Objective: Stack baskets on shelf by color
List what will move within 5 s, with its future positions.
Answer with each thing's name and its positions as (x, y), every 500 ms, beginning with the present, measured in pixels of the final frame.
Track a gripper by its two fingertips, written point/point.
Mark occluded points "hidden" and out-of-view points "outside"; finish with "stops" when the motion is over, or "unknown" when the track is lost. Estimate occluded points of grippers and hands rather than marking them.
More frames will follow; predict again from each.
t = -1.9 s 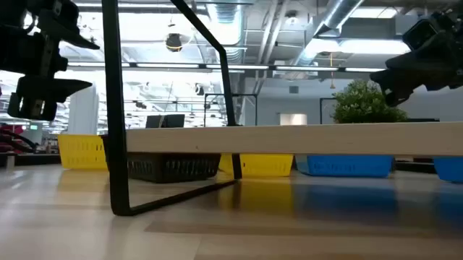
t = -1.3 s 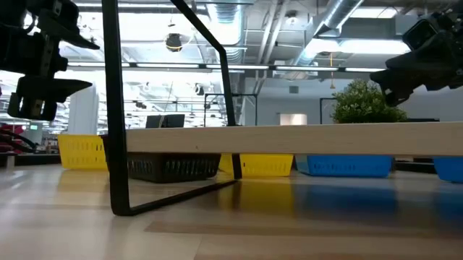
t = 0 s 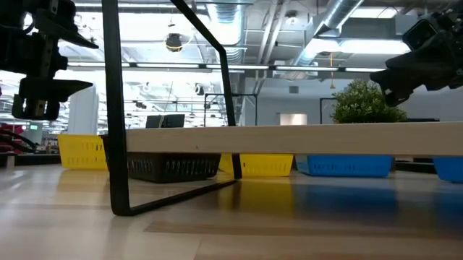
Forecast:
robot's left gripper: (95, 50)/(88, 84) (82, 47)/(39, 46) (108, 46)/(98, 10) (112, 73)/(110, 41) (118, 80)/(119, 51) (122, 19)/outside outside outside outside outside outside
robot's right gripper: (383, 75)/(367, 88) (383, 75)/(367, 88) (381, 75)/(366, 87) (373, 70)/(364, 91) (368, 69)/(364, 92) outside/(362, 8) outside (372, 11)/(375, 40) (425, 78)/(432, 93) (455, 107)/(440, 114) outside/(455, 116)

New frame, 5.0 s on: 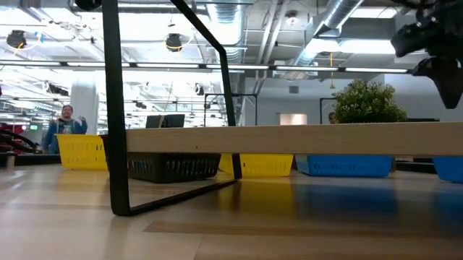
blue plastic basket: (459, 163) (459, 163) (459, 163) (459, 163) (459, 163) (459, 163) (455, 163) (449, 137) (420, 81) (345, 22) (323, 27)
robot's right gripper: outside/(455, 116) outside outside (462, 119)/outside (449, 116)/outside outside outside outside (422, 65)/(423, 66) outside (381, 2)/(375, 4)

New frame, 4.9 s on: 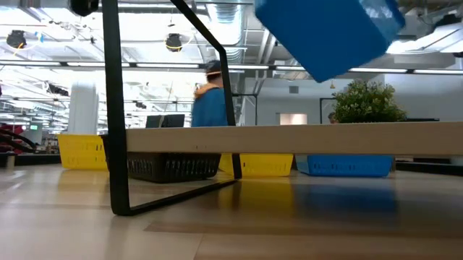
blue plastic basket: (329, 22) (297, 47) (270, 67) (260, 68) (254, 69) (250, 69) stops
robot's left gripper: outside (133, 0)/outside (131, 4)/outside (131, 4)/outside (131, 4)/outside (131, 4)/outside (131, 4)/outside (131, 4)/outside (131, 4)/outside (130, 8)/outside (129, 11)/outside
robot's right gripper: outside (348, 31)/(342, 30) (333, 97)/(327, 95) (326, 97)/(320, 95) (342, 97)/(311, 88) (327, 97)/(288, 84) (327, 32)/(293, 32) (354, 49)/(347, 55) (361, 127)/(349, 124) (347, 146)/(337, 142) (345, 174)/(339, 170)

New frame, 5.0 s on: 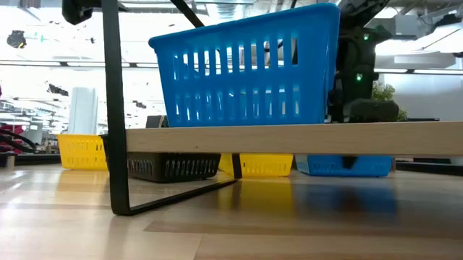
blue plastic basket: (346, 160) (346, 141) (326, 45) (309, 8) (288, 2) (272, 19) stops
robot's left gripper: (129, 11)/outside (127, 14)/outside (127, 14)/outside (125, 17)/outside (124, 19)/outside stops
robot's right gripper: (345, 174)/(339, 170) (342, 148)/(342, 148) (314, 36)/(314, 36) outside outside (332, 29)/(328, 28) (332, 42)/(327, 41) stops

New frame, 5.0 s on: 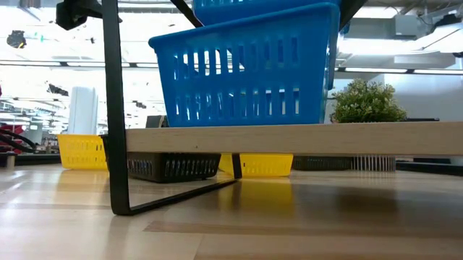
blue plastic basket: (269, 20) (269, 20) (264, 17) (258, 20) (256, 21) (252, 31) (245, 42) (242, 45) stops
robot's right gripper: (331, 43)/(327, 42) (331, 43)/(327, 42) (324, 34)/(319, 34) (321, 36)/(309, 34) (321, 39)/(306, 37) (321, 40)/(301, 38) (319, 40)/(277, 36) outside outside outside outside

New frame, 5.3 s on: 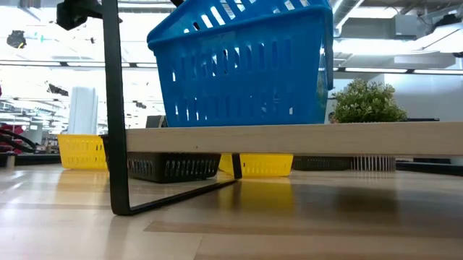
blue plastic basket: (243, 71) (243, 71) (239, 72) (229, 75) (217, 79) (214, 79) (215, 79) (217, 79) (221, 79) (228, 78) (235, 78)
blue plastic basket: (242, 45) (242, 45) (236, 49) (226, 58) (216, 69) (214, 71) (215, 71) (217, 70) (221, 70) (228, 70) (235, 69)
robot's left gripper: (122, 22)/outside (123, 20)/outside (124, 20)/outside (124, 19)/outside (124, 20)/outside (129, 38)/(136, 13) (132, 53)/(140, 30) (117, 75)/(123, 49) (126, 94)/(125, 62) (131, 102)/(131, 64) (137, 98)/(141, 60)
robot's right gripper: outside outside (313, 19)/(313, 21) (308, 59)/(308, 60) outside (249, 24)/(249, 25) (262, 61)/(263, 62) (291, 75)/(291, 76) (285, 68)/(285, 68) (277, 38)/(277, 39) (283, 29)/(283, 31)

